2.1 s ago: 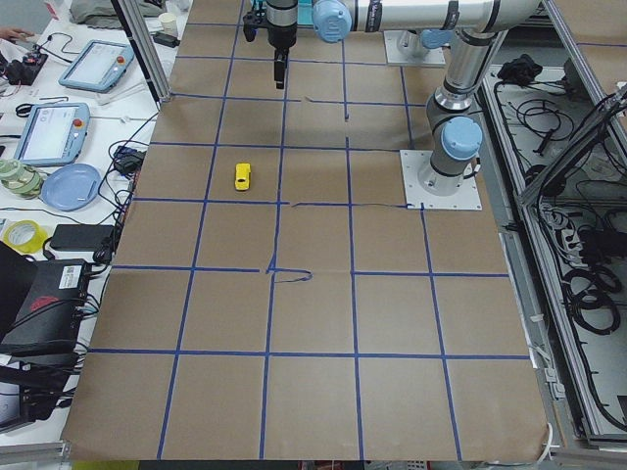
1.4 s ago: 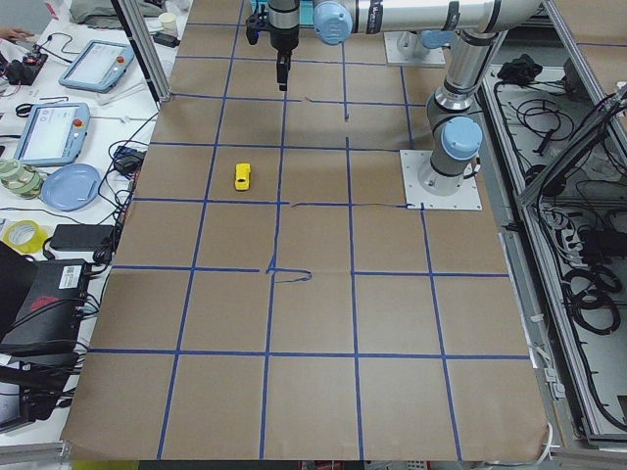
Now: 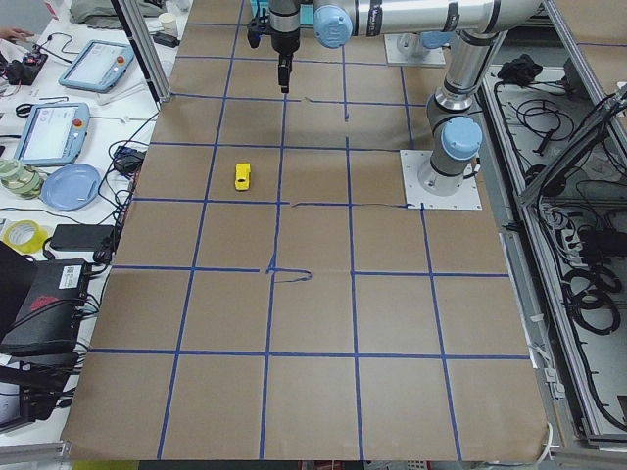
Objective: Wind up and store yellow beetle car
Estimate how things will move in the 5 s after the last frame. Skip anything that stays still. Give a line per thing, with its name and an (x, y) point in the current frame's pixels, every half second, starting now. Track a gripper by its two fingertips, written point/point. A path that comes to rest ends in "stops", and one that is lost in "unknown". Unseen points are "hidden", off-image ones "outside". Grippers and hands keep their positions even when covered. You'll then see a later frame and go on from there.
robot's left gripper: (286, 93)/(288, 73) (285, 94)/(288, 74) (285, 94)/(288, 74) (285, 95)/(287, 75) (285, 96)/(287, 75) (284, 96)/(287, 76) (283, 101)/(276, 81) (276, 123)/(256, 107) (264, 146)/(237, 138) (258, 162)/(232, 159) (258, 171)/(233, 170)

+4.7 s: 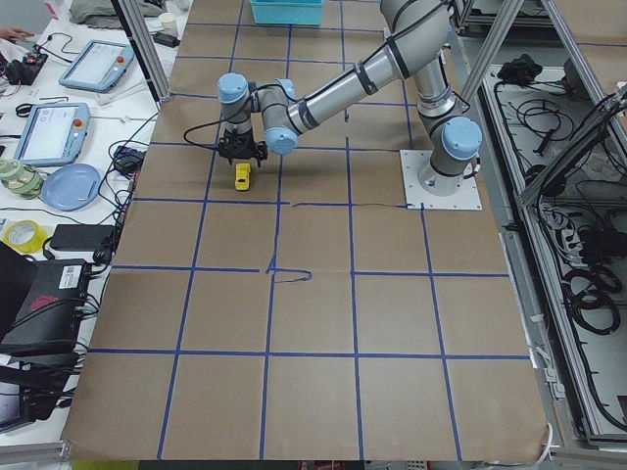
yellow beetle toy car: (242, 176) (242, 176) (242, 174) (243, 170) (244, 165) (246, 156) (248, 156) stops
robot's left gripper: (259, 166)/(233, 164) (259, 173)/(234, 172) (259, 177)/(237, 177) (252, 176)/(239, 176) (251, 164)/(239, 164) (253, 156)/(241, 156) (255, 156)/(243, 156) (255, 158)/(244, 158) stops

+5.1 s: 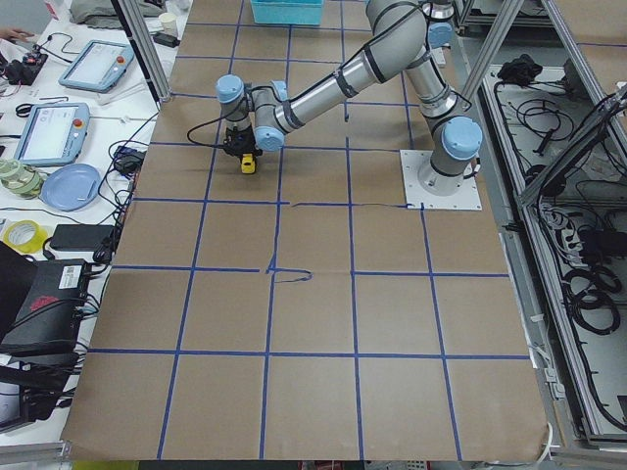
yellow beetle toy car: (249, 161) (248, 166) (246, 170) (246, 175) (246, 178) (247, 174) (251, 148) hidden hidden hidden hidden
robot's left gripper: (255, 163)/(244, 163) (254, 169)/(242, 169) (253, 172)/(242, 173) (254, 177)/(242, 177) (254, 182)/(242, 182) (256, 181)/(238, 181) (261, 170)/(235, 170) (265, 145)/(239, 140) (269, 119)/(255, 101) (274, 107)/(270, 88) (274, 100)/(276, 80)

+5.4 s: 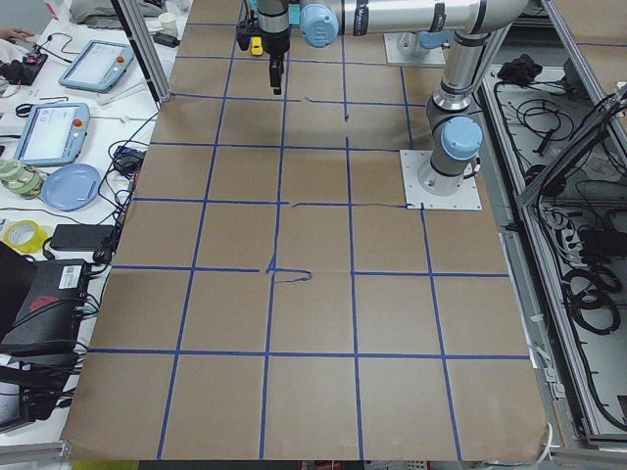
yellow beetle toy car: (257, 46) (257, 46) (257, 46) (257, 46) (257, 45) (257, 31) (258, 16) hidden hidden hidden hidden
robot's left gripper: (278, 95)/(280, 75) (283, 92)/(285, 72) (287, 93)/(288, 73) (287, 92)/(289, 72) (287, 92)/(289, 72) (288, 93)/(290, 73) stops
robot's right gripper: outside (277, 16)/(267, 3) (269, 38)/(252, 30) (267, 39)/(247, 35) (264, 44)/(247, 40) (260, 45)/(250, 43) (260, 23)/(251, 21) outside outside outside outside

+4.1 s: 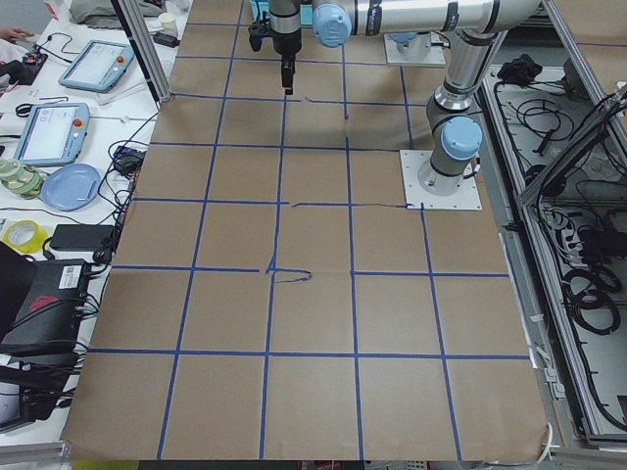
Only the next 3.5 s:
robot's right gripper: outside (291, 1)/outside outside outside outside outside outside outside

